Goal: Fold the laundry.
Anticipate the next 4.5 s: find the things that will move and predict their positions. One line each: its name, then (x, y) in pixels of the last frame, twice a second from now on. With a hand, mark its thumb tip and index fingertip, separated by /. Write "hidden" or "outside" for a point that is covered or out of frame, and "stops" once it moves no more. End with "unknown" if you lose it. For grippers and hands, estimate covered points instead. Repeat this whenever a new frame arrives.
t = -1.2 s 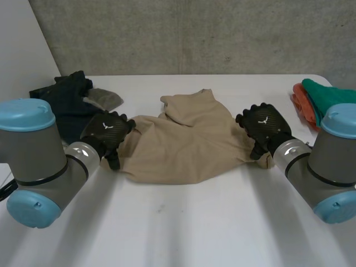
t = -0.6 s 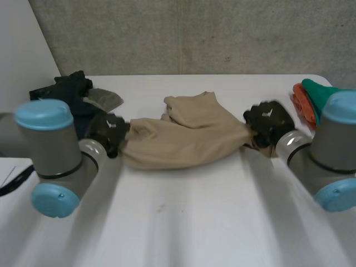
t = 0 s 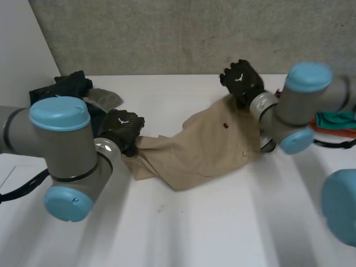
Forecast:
tan shorts: (199, 147) (199, 139) (194, 139) (187, 131) (182, 126) (190, 149) (190, 149) (189, 145) (190, 140) (194, 139)
left robot hand: (132, 154)/(140, 131) (126, 137)/(132, 117) (126, 136)/(132, 116) (123, 92)/(128, 73) (121, 45)/(125, 26) (111, 76)/(117, 20) (131, 244)/(149, 209) (131, 216)/(147, 184) (137, 192)/(151, 168) (134, 179)/(149, 156)
right robot hand: (239, 106)/(225, 83) (251, 122)/(240, 77) (243, 152)/(239, 136) (248, 105)/(245, 90) (253, 61)/(251, 45) (253, 87)/(240, 36) (274, 192)/(253, 168) (266, 179)/(248, 156) (263, 167)/(249, 149) (268, 170)/(256, 154)

